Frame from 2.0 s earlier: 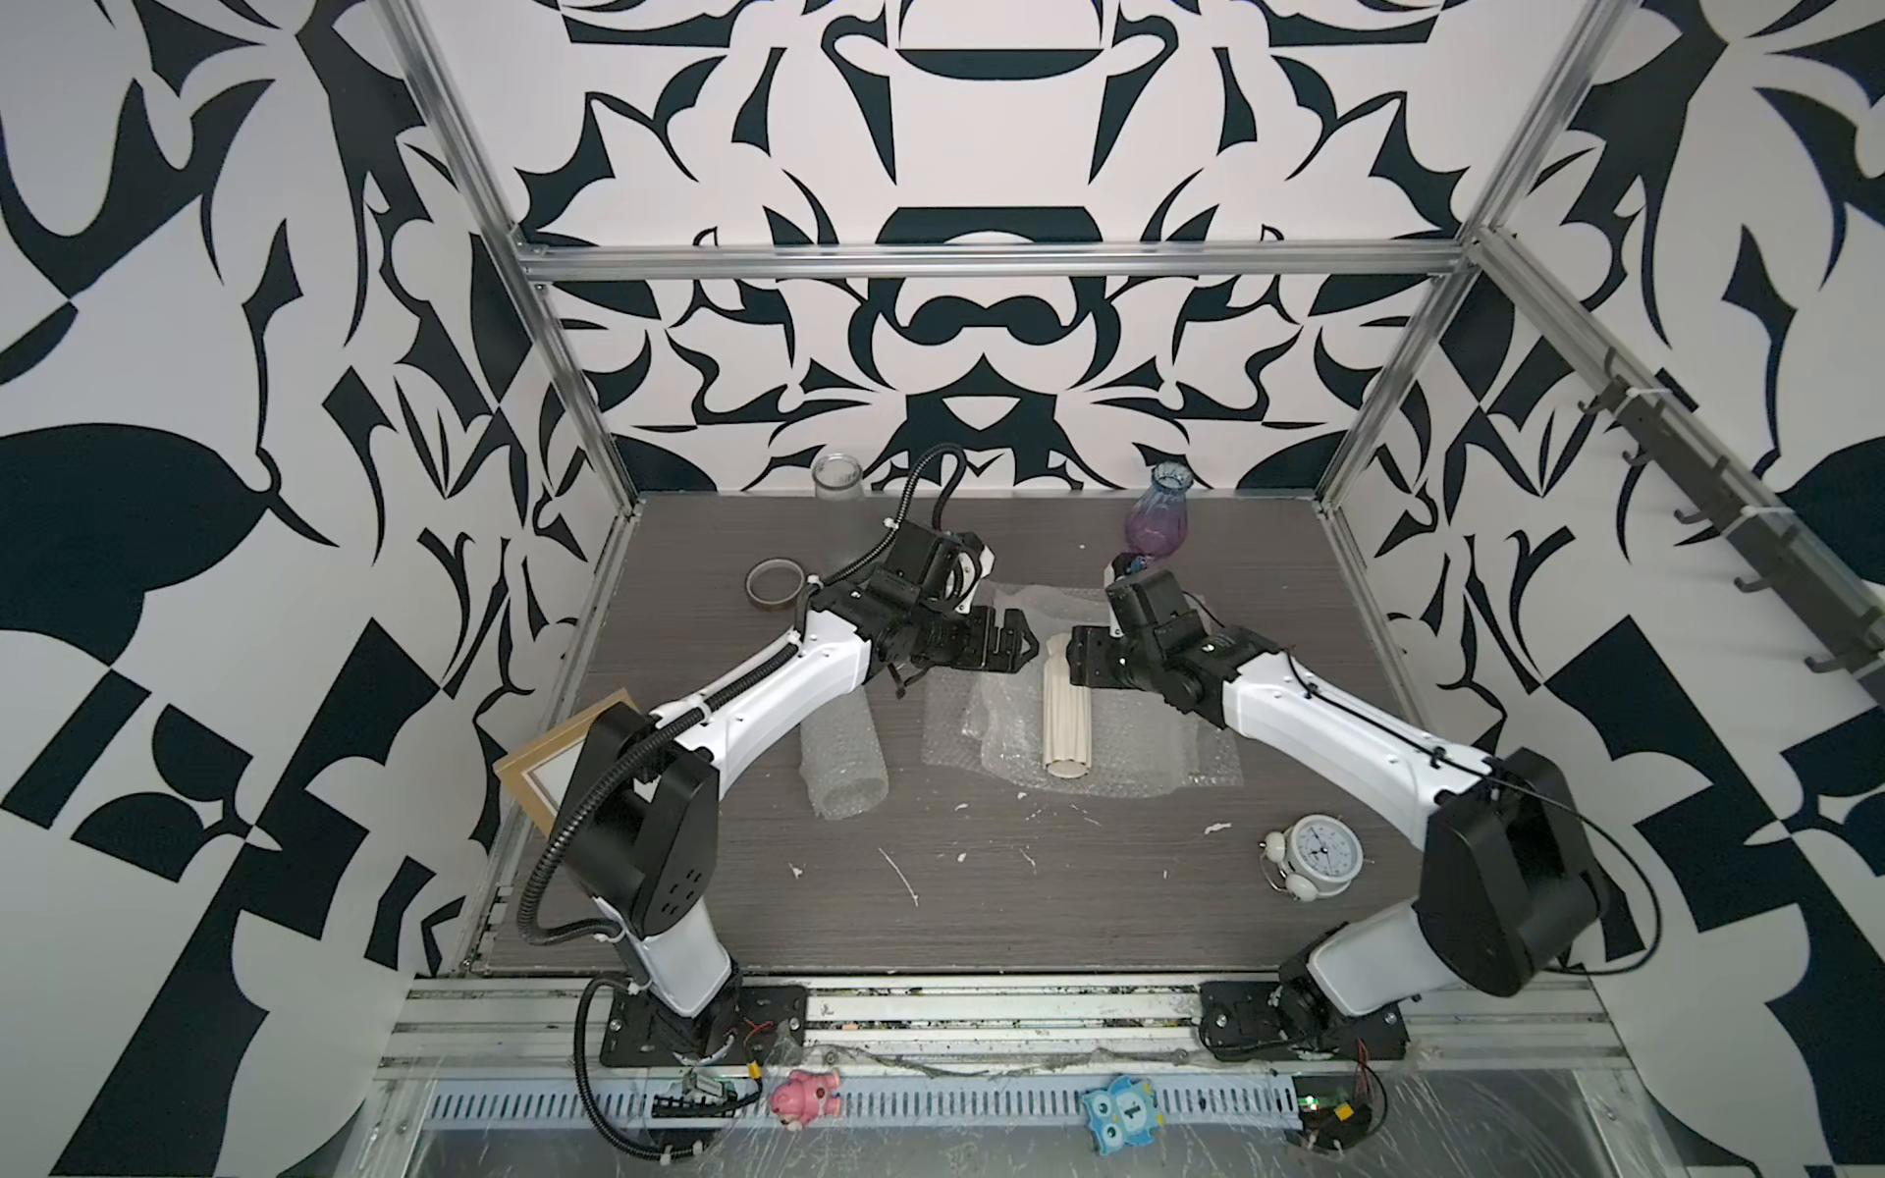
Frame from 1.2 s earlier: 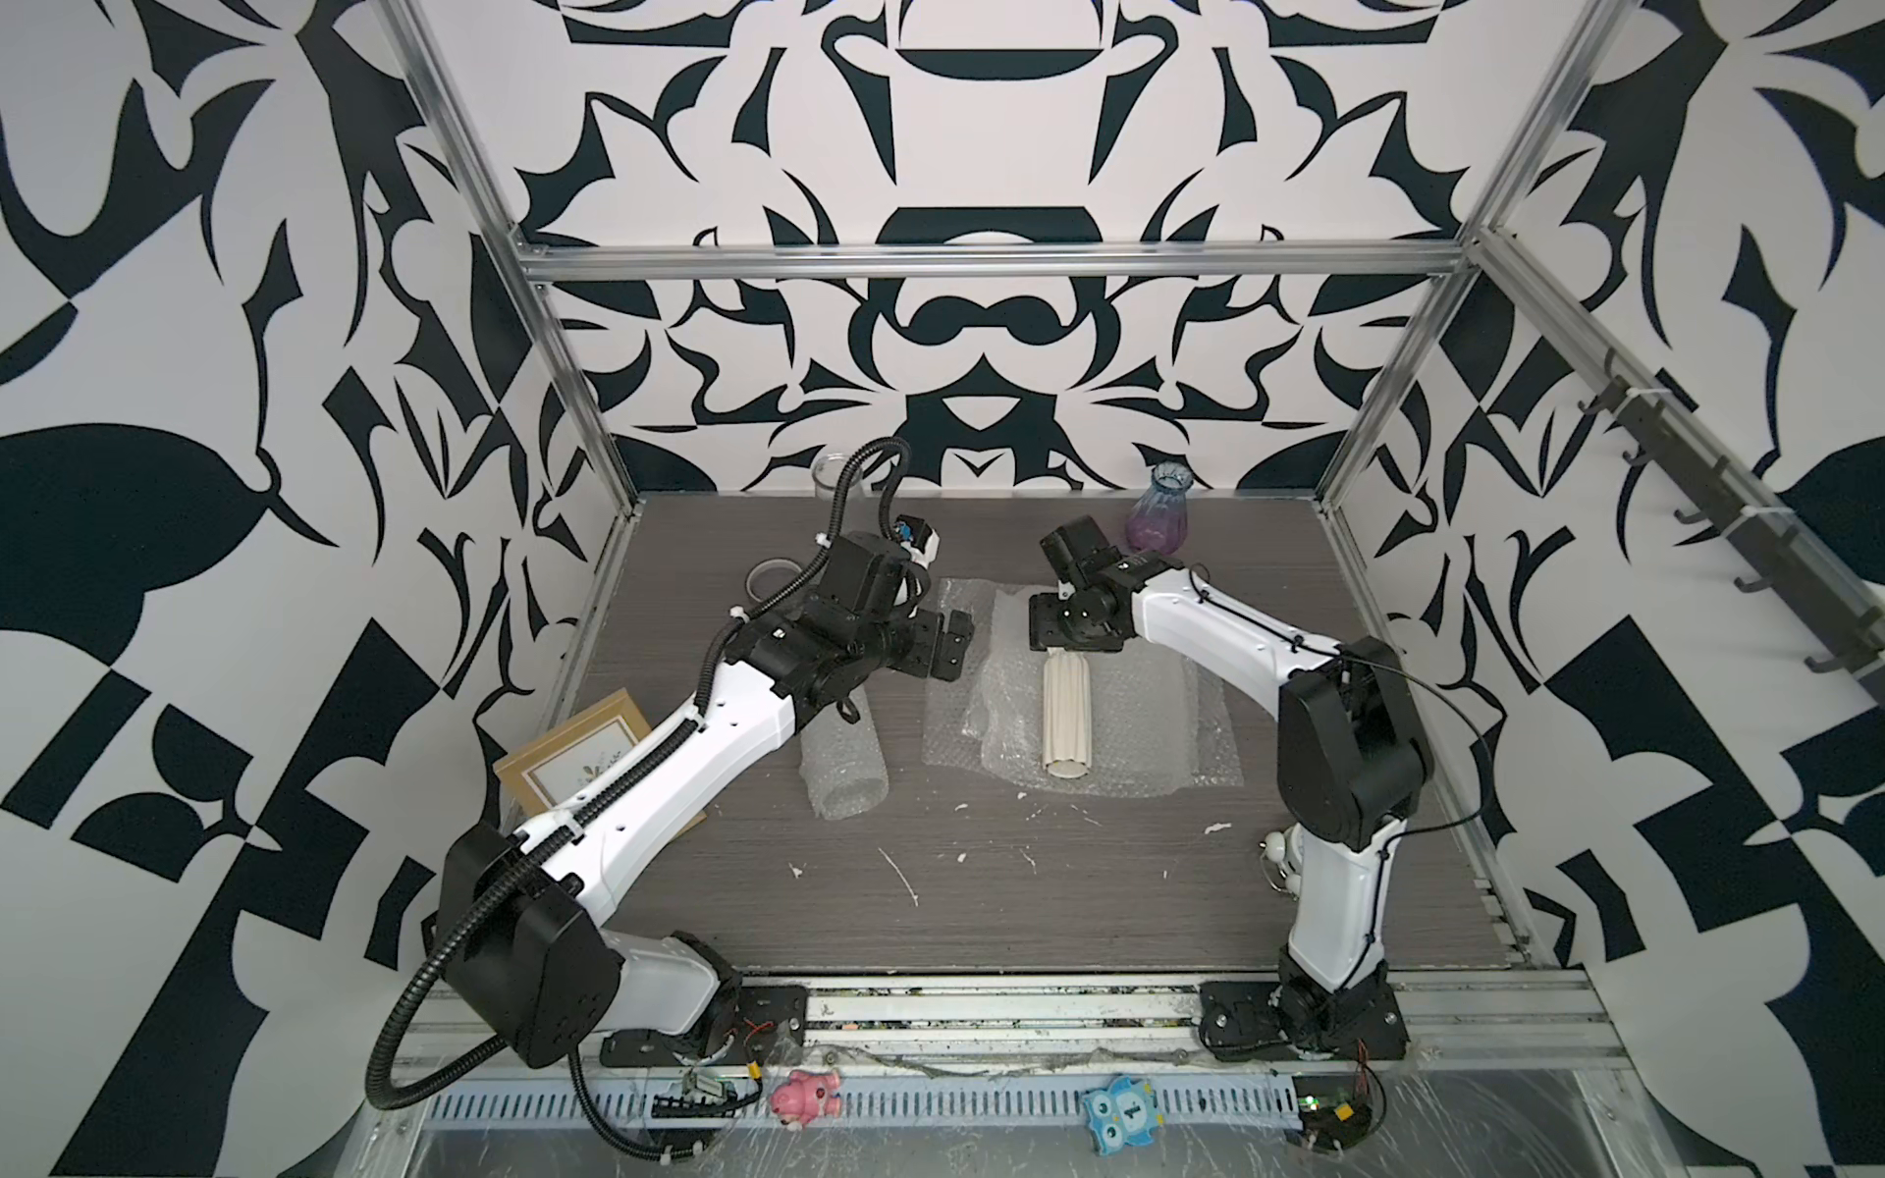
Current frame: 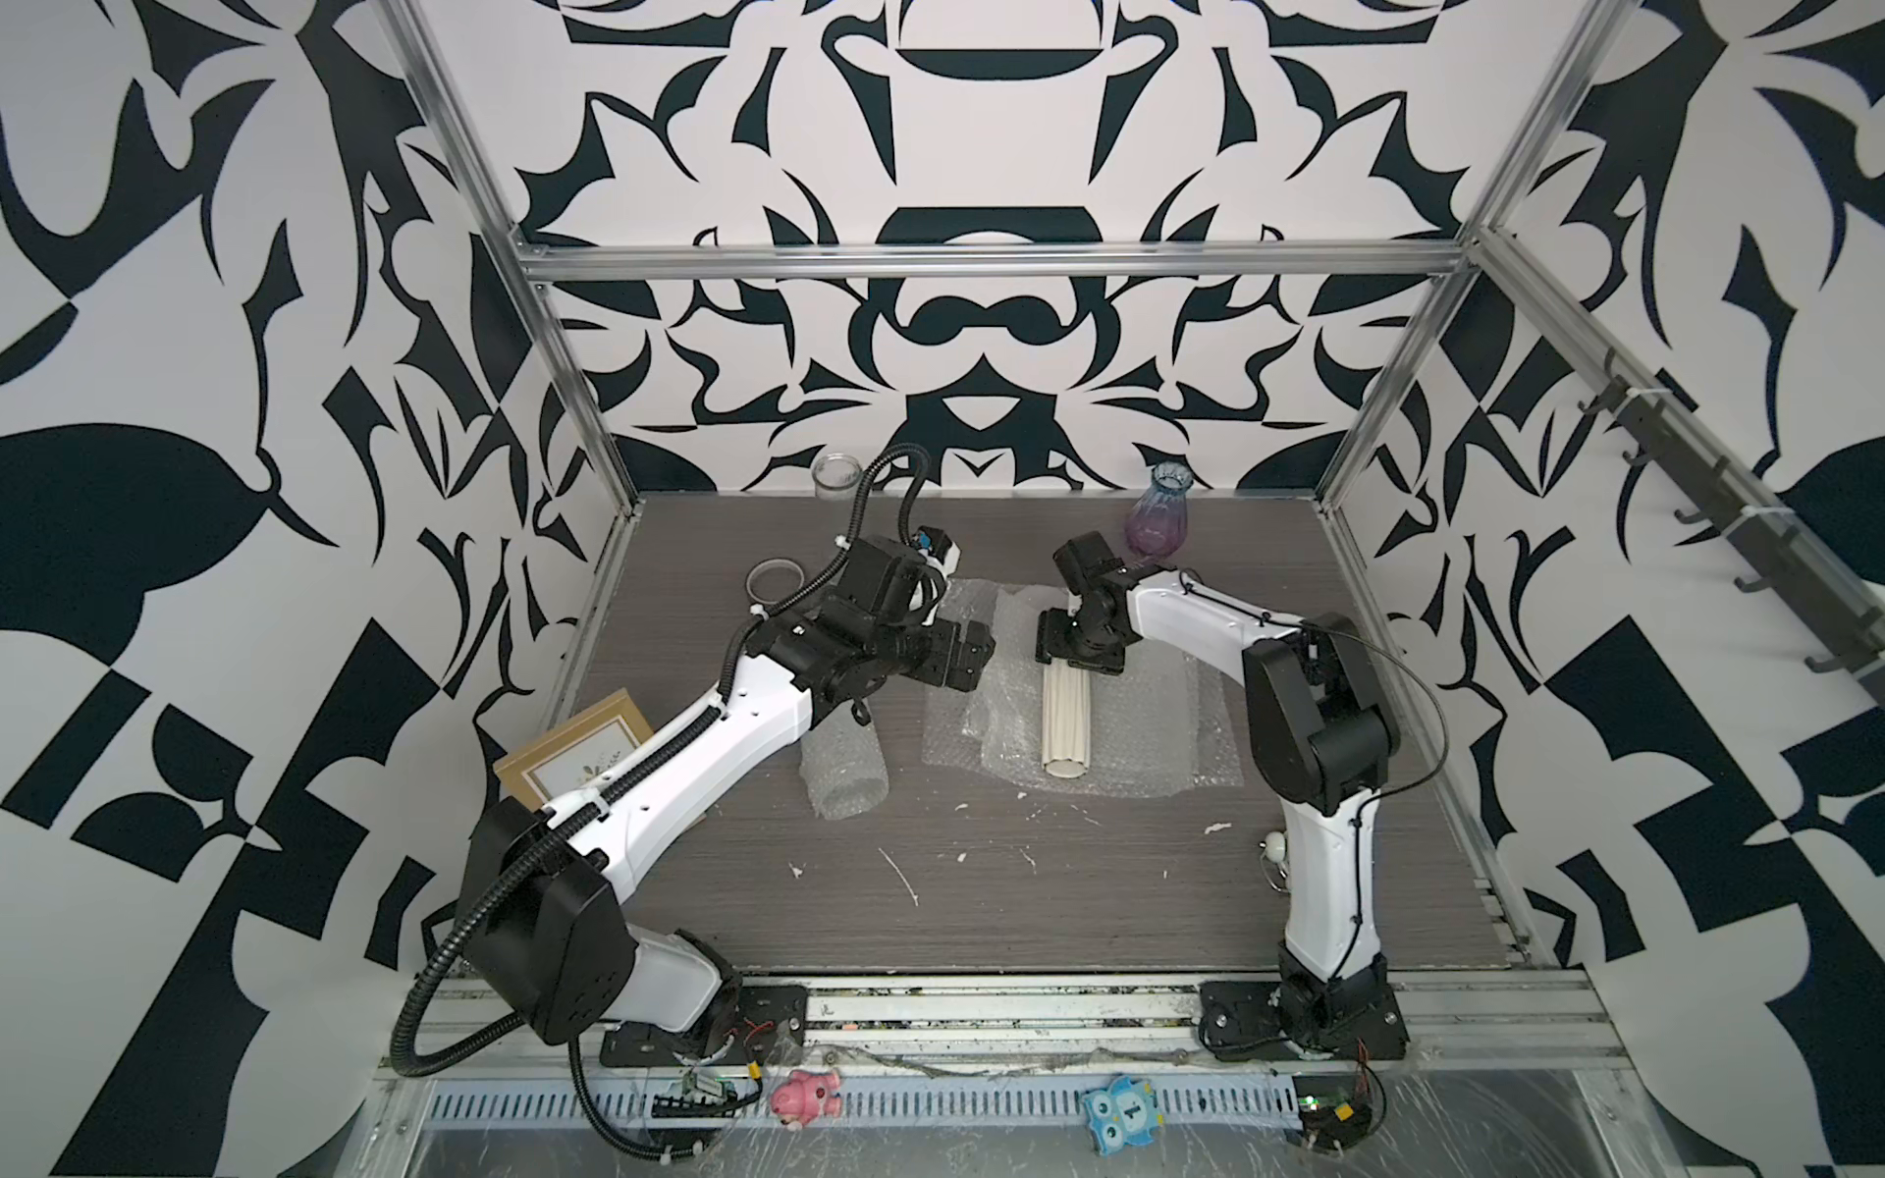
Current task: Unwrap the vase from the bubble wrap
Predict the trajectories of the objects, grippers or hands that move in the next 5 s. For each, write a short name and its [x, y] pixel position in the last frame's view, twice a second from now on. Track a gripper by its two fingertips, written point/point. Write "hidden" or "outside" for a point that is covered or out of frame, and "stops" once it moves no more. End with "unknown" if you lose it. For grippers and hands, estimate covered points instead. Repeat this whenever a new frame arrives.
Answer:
cream ribbed vase: [1066, 707] [1070, 703] [1067, 708] [1062, 720] [1069, 733] [1094, 716] [1136, 643] [1187, 572] [1216, 535] [1224, 516] [1235, 519]
right gripper: [1040, 657]/[1087, 669] [1045, 648]/[1095, 660] [1042, 659]/[1092, 667] [1038, 696]/[1085, 701] [1047, 723]/[1092, 726] [1071, 689]/[1119, 693] [1119, 608]/[1163, 616] [1178, 542]/[1218, 551] [1208, 504]/[1247, 513] [1210, 484]/[1251, 493] [1216, 487]/[1261, 495]

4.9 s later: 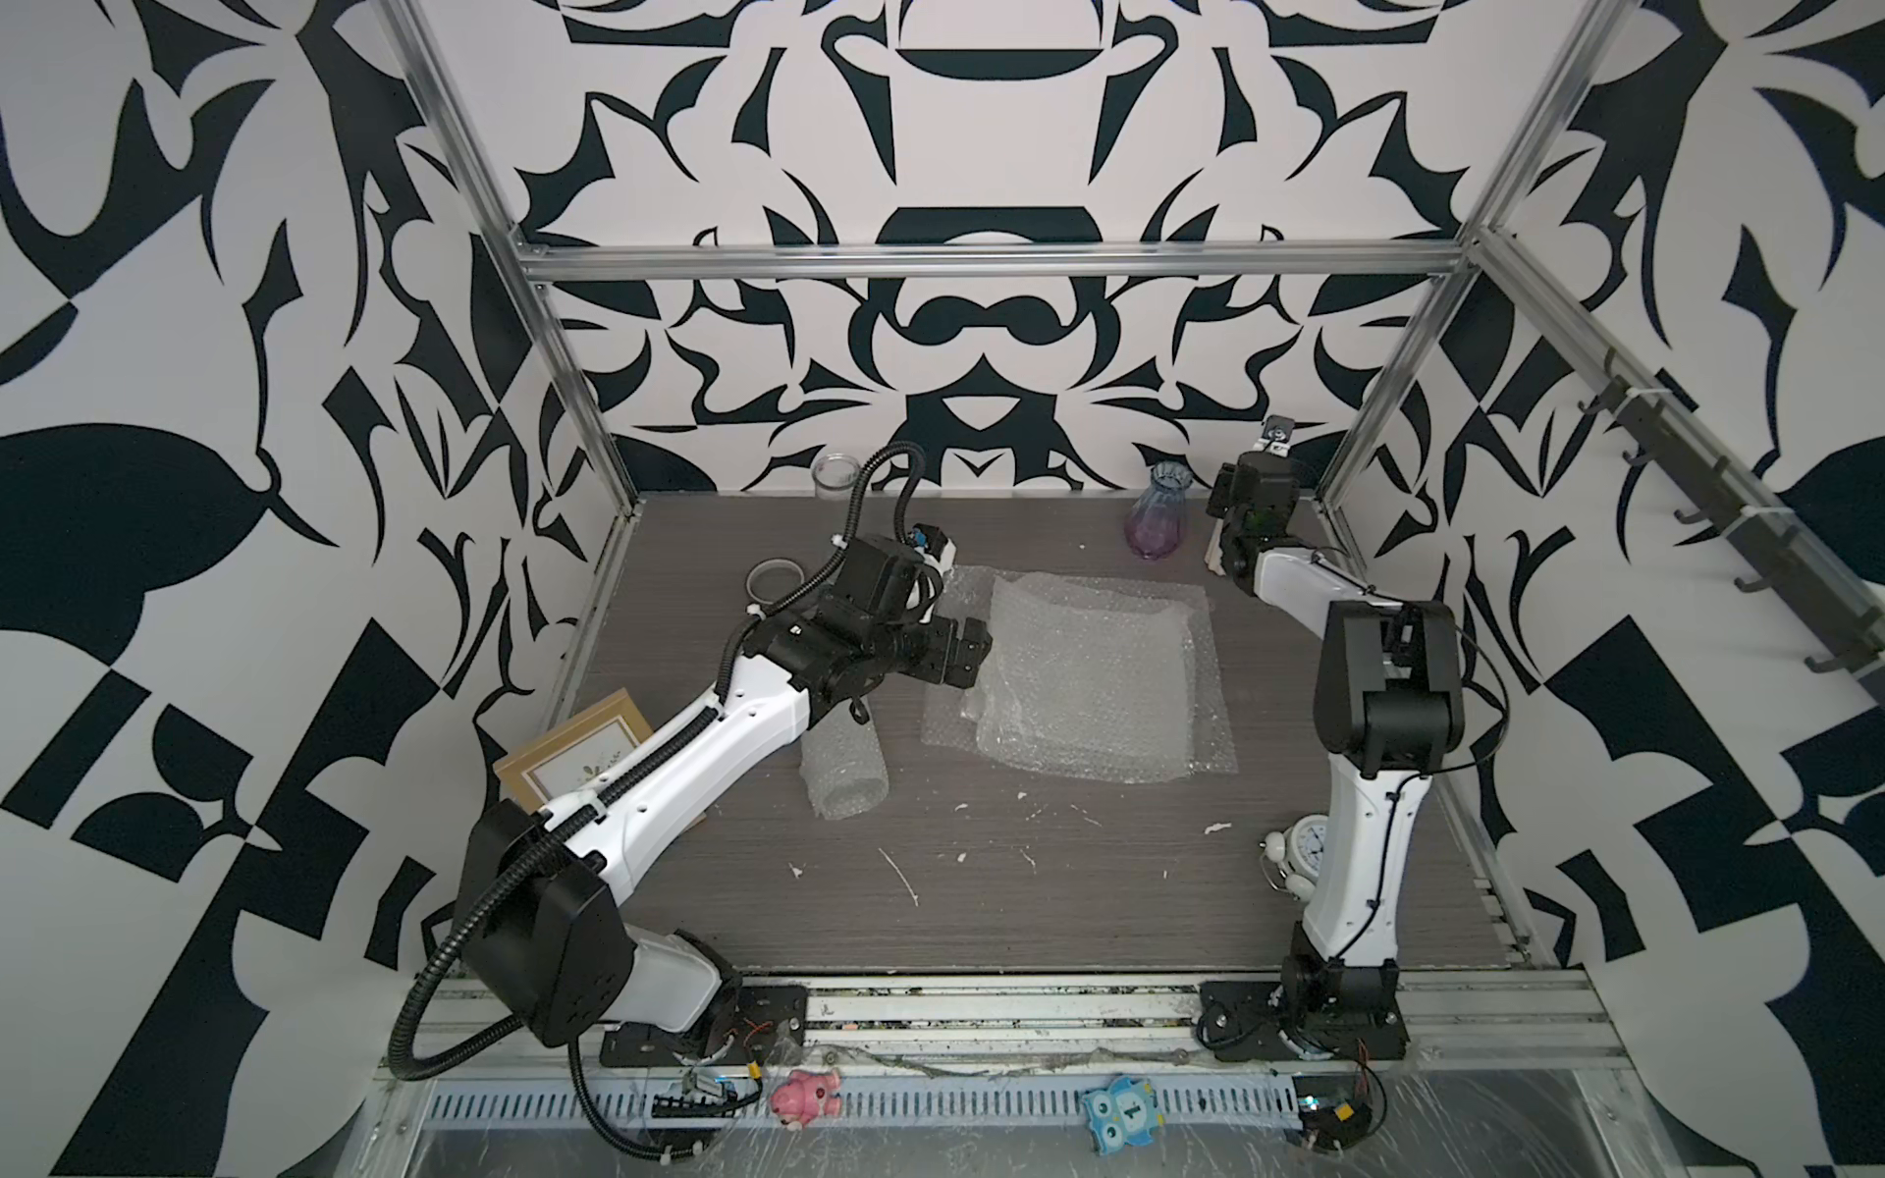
left gripper: [981, 663]/[990, 636] [981, 663]/[990, 636] [981, 663]/[990, 636] [981, 663]/[990, 636] [978, 663]/[987, 636] [966, 653]/[973, 627] [857, 665]/[884, 650] [799, 668]/[863, 653] [789, 669]/[866, 653] [781, 691]/[867, 673] [775, 689]/[854, 669]
right gripper: [1216, 486]/[1260, 495] [1216, 489]/[1264, 498] [1214, 489]/[1267, 498] [1219, 459]/[1275, 471] [1202, 423]/[1248, 437] [1069, 498]/[1080, 534] [1025, 563]/[1040, 607] [1014, 583]/[1043, 628] [1005, 594]/[1041, 638] [1008, 589]/[1045, 634] [1025, 583]/[1057, 627]

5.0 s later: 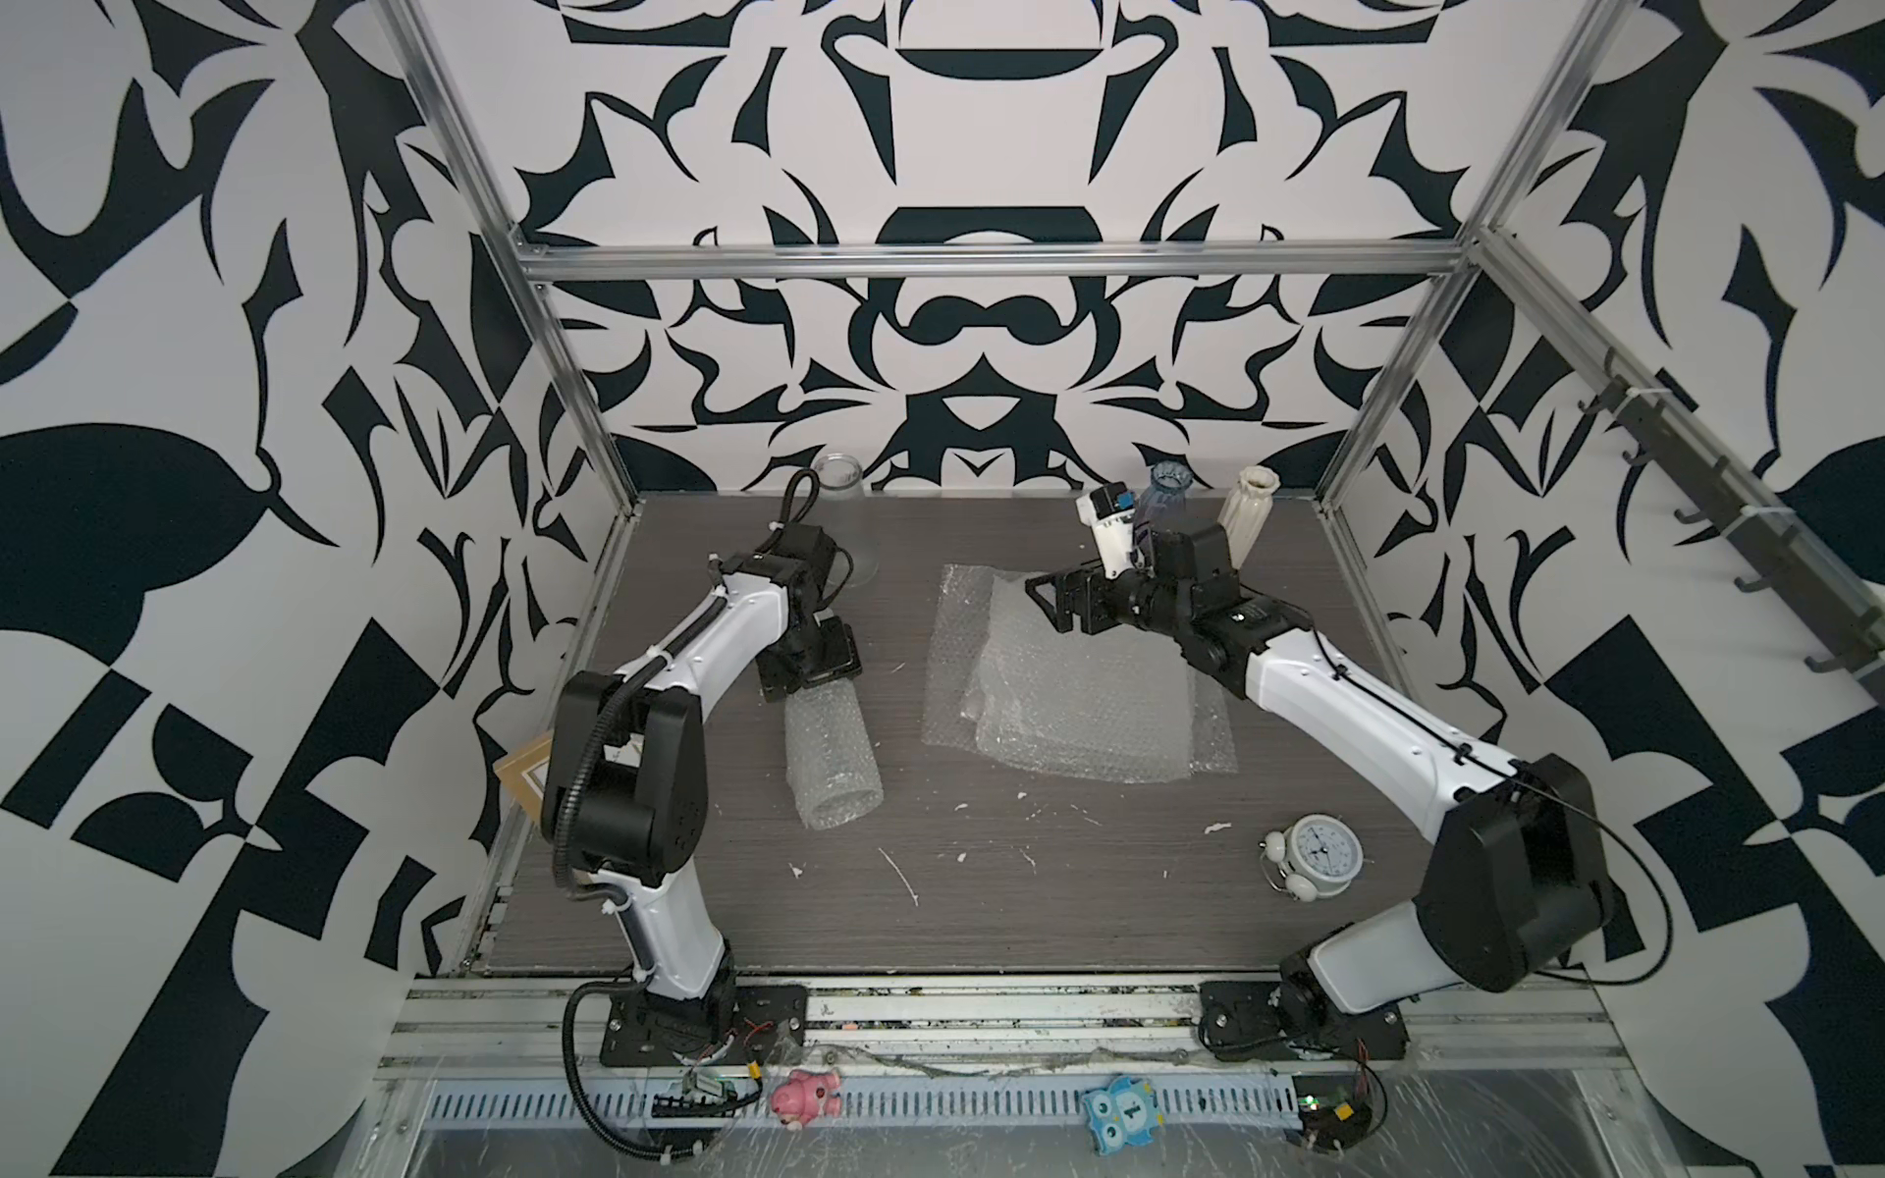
bubble-wrapped vase: [828, 739] [937, 766] [1005, 742] [1073, 718] [1094, 701] stops
left gripper: [775, 689]/[854, 669] [898, 704]/[978, 695] [967, 686]/[1043, 675] [1035, 669]/[1109, 655] [1050, 661]/[1126, 642] [1044, 667]/[1118, 645] [1054, 654]/[1122, 631] [1030, 634]/[1070, 620] [985, 652]/[1007, 632] [957, 661]/[969, 638] [958, 661]/[970, 637]
right gripper: [1025, 583]/[1057, 627] [1102, 568]/[1125, 610] [1127, 566]/[1148, 604] [1152, 563]/[1171, 599] [1154, 562]/[1175, 598] [1152, 562]/[1175, 600] [1150, 586]/[1171, 621] [1110, 596]/[1131, 630] [1049, 621]/[1072, 652] [1017, 637]/[1040, 667] [1030, 636]/[1052, 666]

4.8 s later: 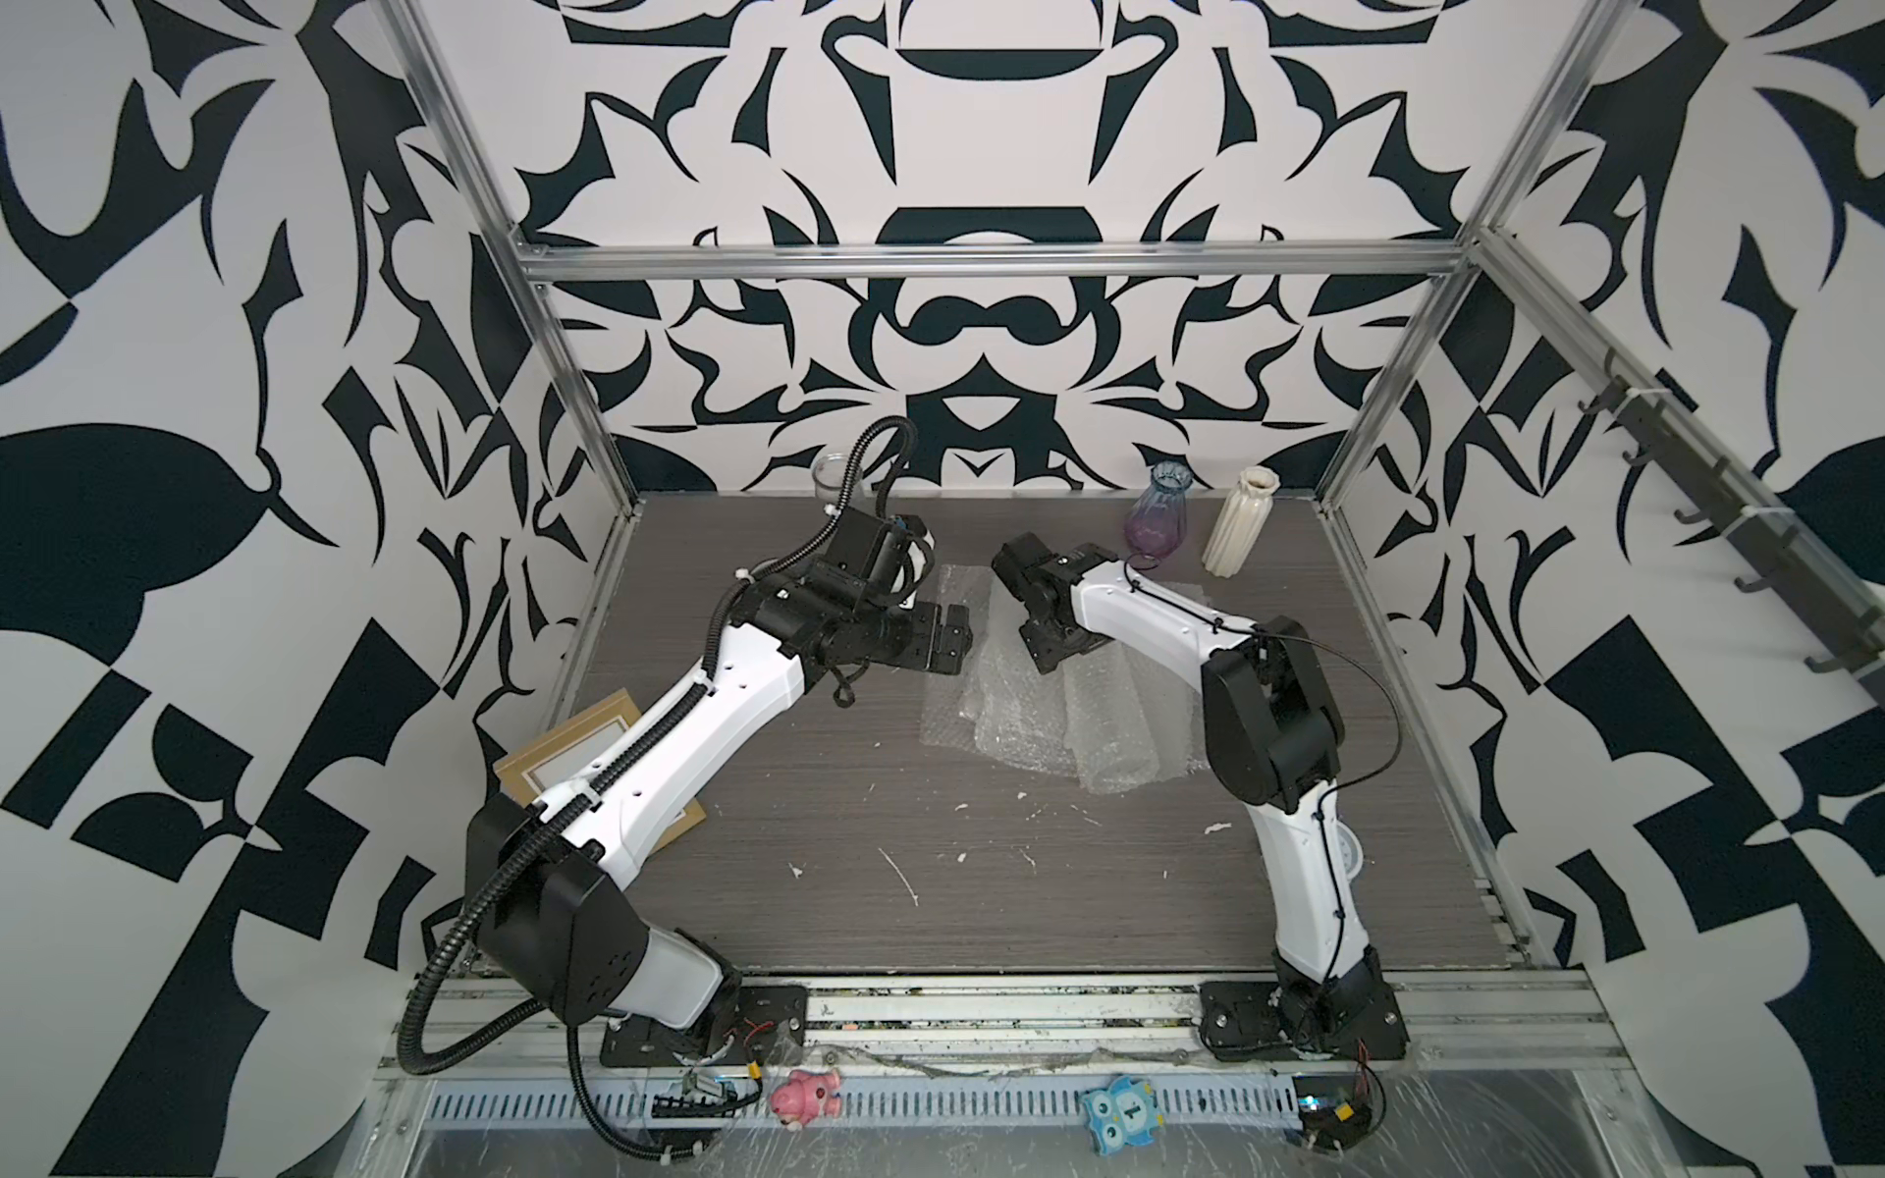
bubble-wrapped vase: [1102, 701] [1116, 698] [1129, 700] [1127, 709] [1122, 732] [1090, 733] [1037, 712] [1029, 686] [1036, 686] [1042, 687] [1068, 690]
right gripper: [1022, 639]/[1046, 669] [1042, 632]/[1063, 661] [1053, 628]/[1072, 658] [1064, 624]/[1077, 657] [1076, 636]/[1090, 669] [1058, 640]/[1081, 667] [1018, 629]/[1057, 649] [1018, 610]/[1062, 630] [1044, 585]/[1058, 614] [996, 647]/[1008, 683] [1046, 659]/[1053, 696]

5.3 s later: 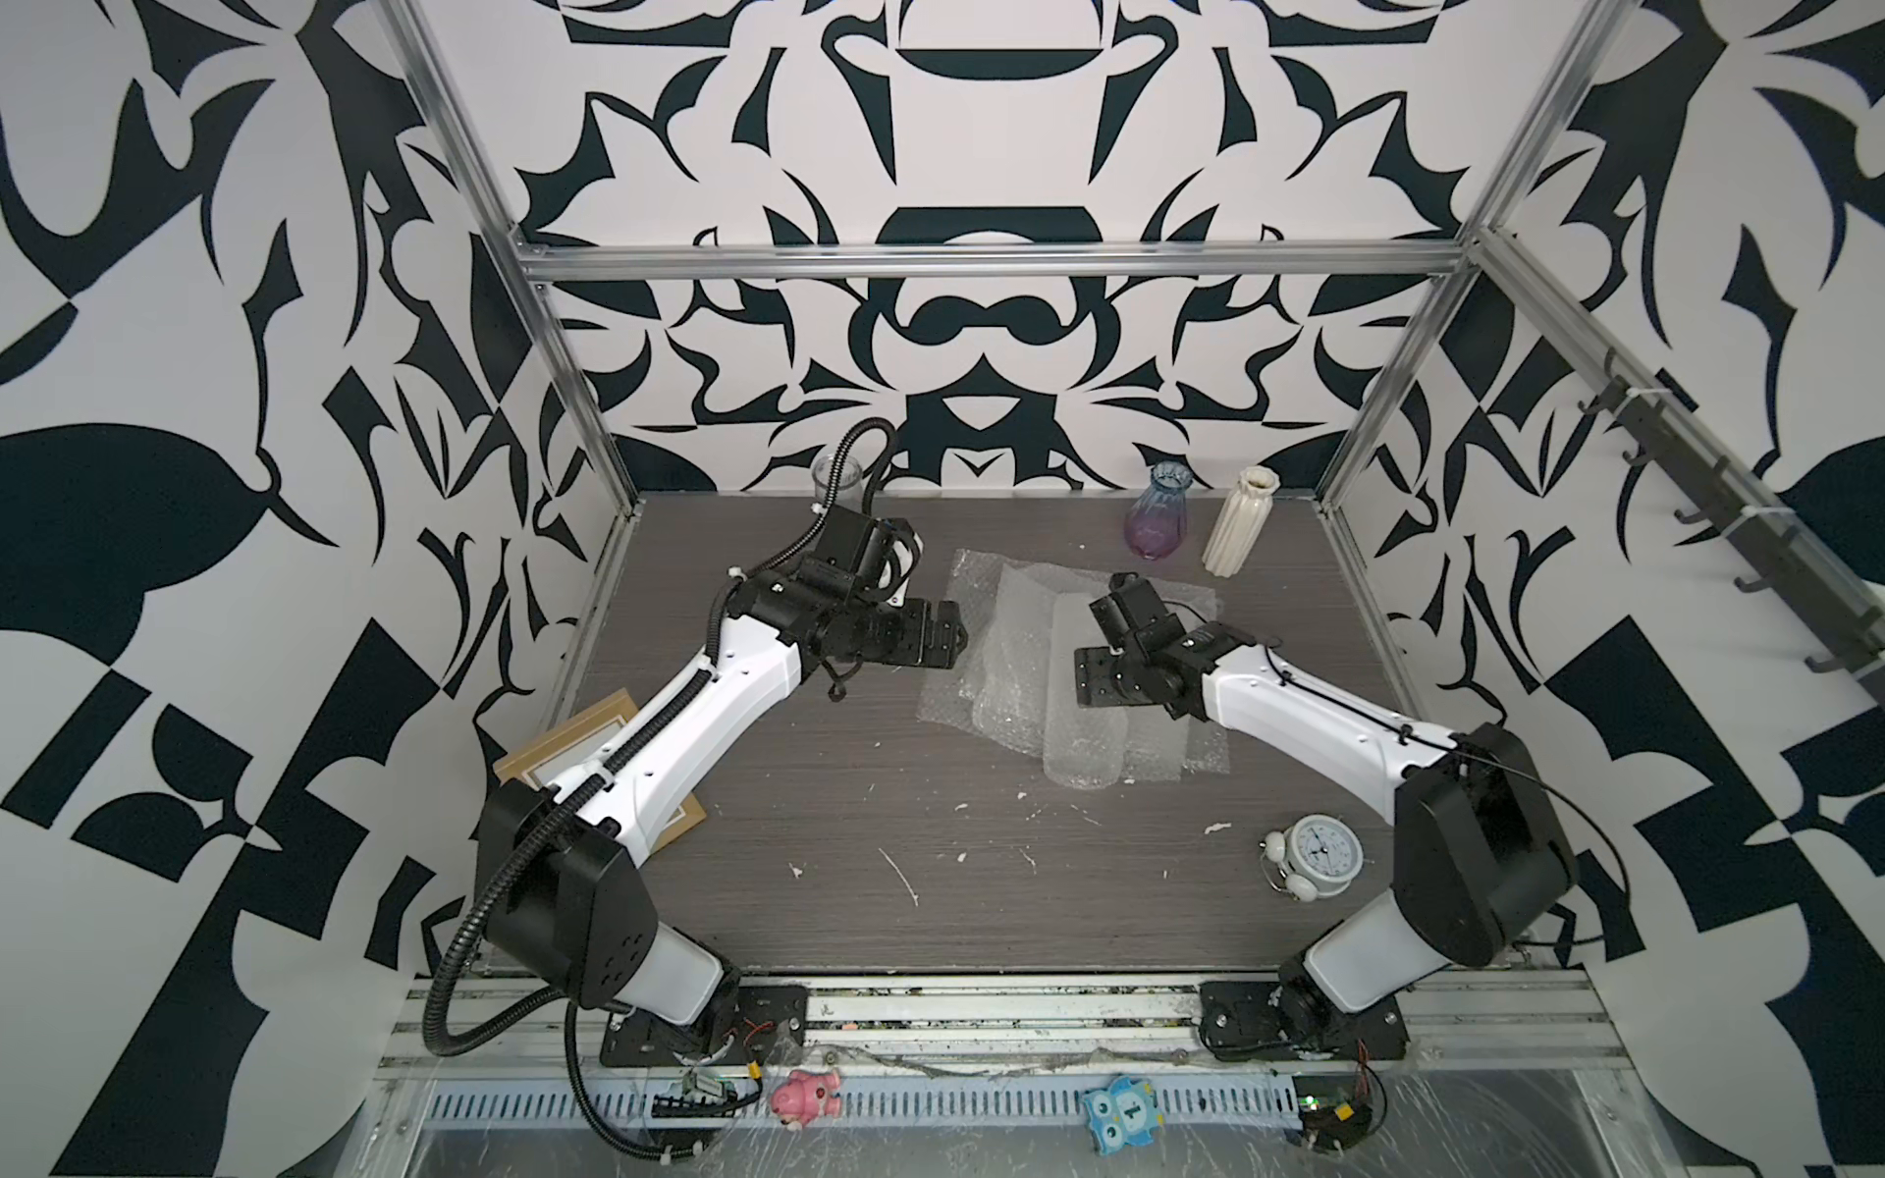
right gripper: [1075, 666]/[1081, 704] [1116, 663]/[1119, 701] [1096, 621]/[1102, 660] [1039, 605]/[1050, 636] [1011, 614]/[1031, 648] [1007, 623]/[1032, 658] [1010, 630]/[1037, 663] [1017, 626]/[1043, 658] [1052, 620]/[1071, 654] [1093, 618]/[1107, 654] [1125, 616]/[1134, 651]

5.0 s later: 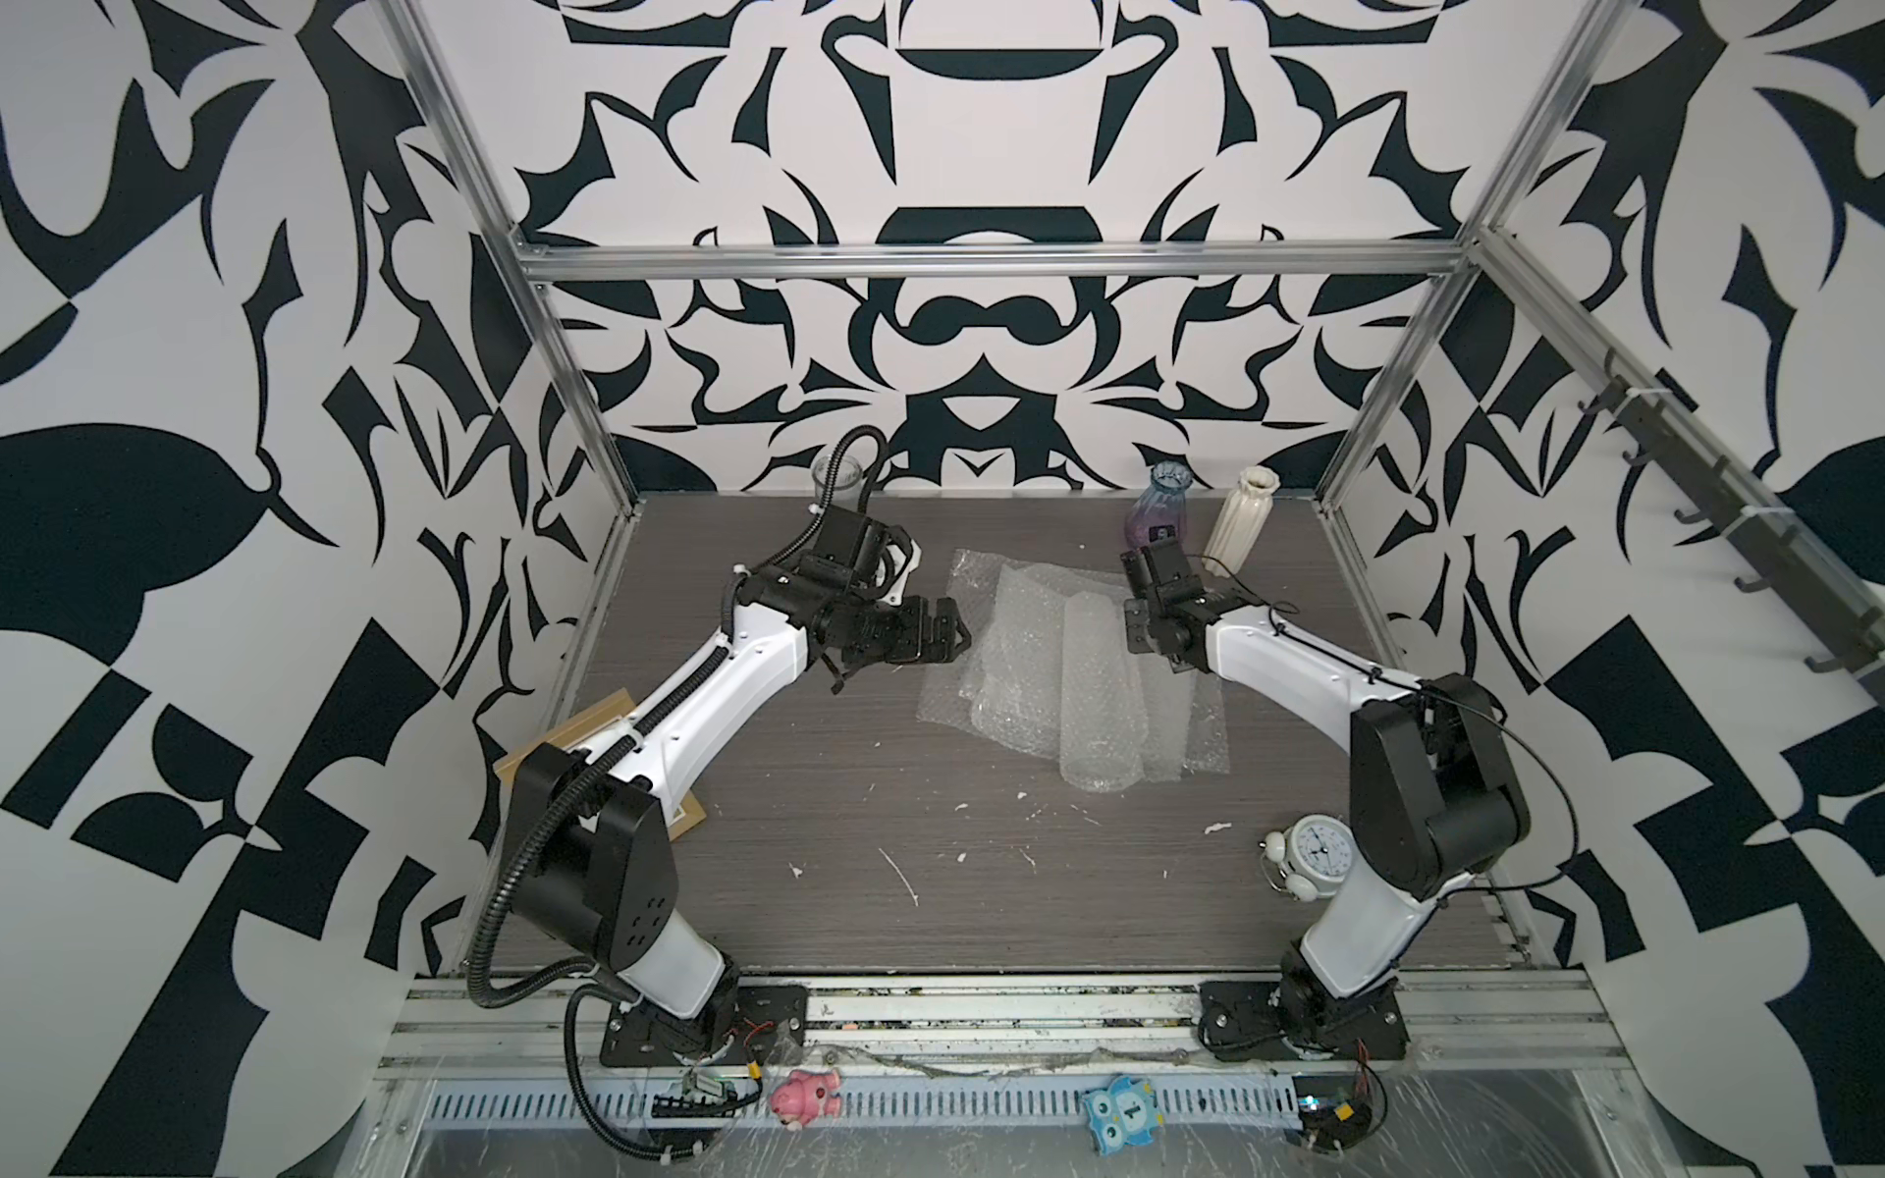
right gripper: [1125, 616]/[1134, 651] [1142, 614]/[1147, 650] [1129, 635]/[1135, 671] [1101, 713]/[1116, 748] [1096, 717]/[1109, 753] [1090, 722]/[1103, 757] [1097, 715]/[1106, 750] [1163, 712]/[1165, 747] [1193, 721]/[1193, 756] [1212, 720]/[1208, 756] [1231, 713]/[1222, 751]

